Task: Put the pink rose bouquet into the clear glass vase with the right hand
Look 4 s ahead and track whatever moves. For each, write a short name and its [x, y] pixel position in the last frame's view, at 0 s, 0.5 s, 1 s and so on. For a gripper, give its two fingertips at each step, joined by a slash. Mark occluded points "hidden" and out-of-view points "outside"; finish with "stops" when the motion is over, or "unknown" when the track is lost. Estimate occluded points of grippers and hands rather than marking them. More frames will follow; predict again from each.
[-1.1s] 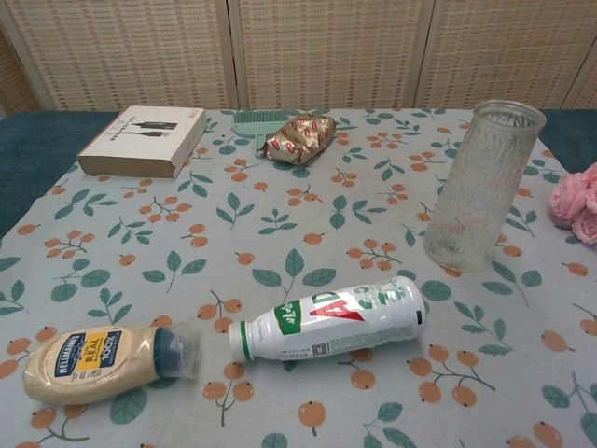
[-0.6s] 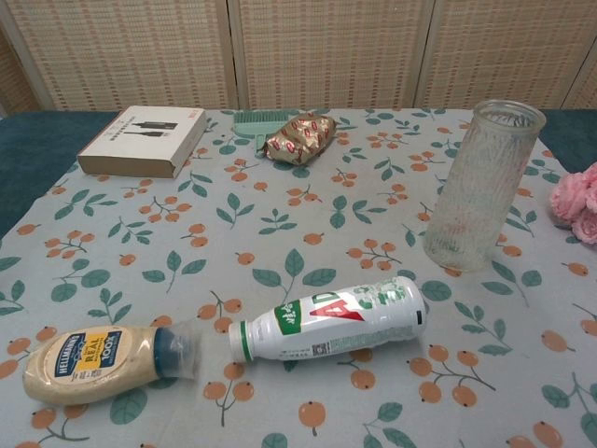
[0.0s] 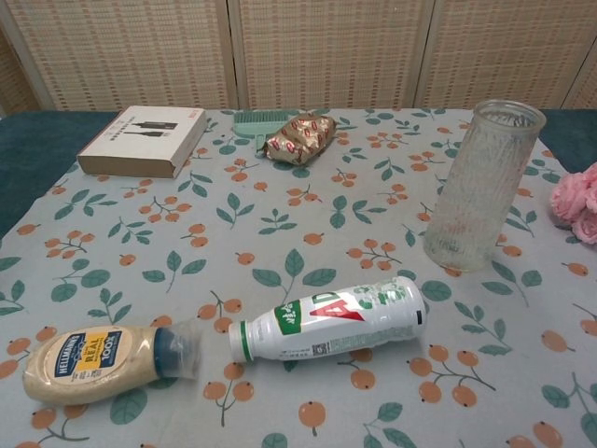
pink rose bouquet: [576, 203] [576, 203] [583, 154] [590, 65] [573, 22] [519, 17] [547, 26] [543, 54] [525, 51]
black robot gripper: outside outside outside outside outside outside outside [543, 39]/[539, 26] [515, 75]/[513, 62]

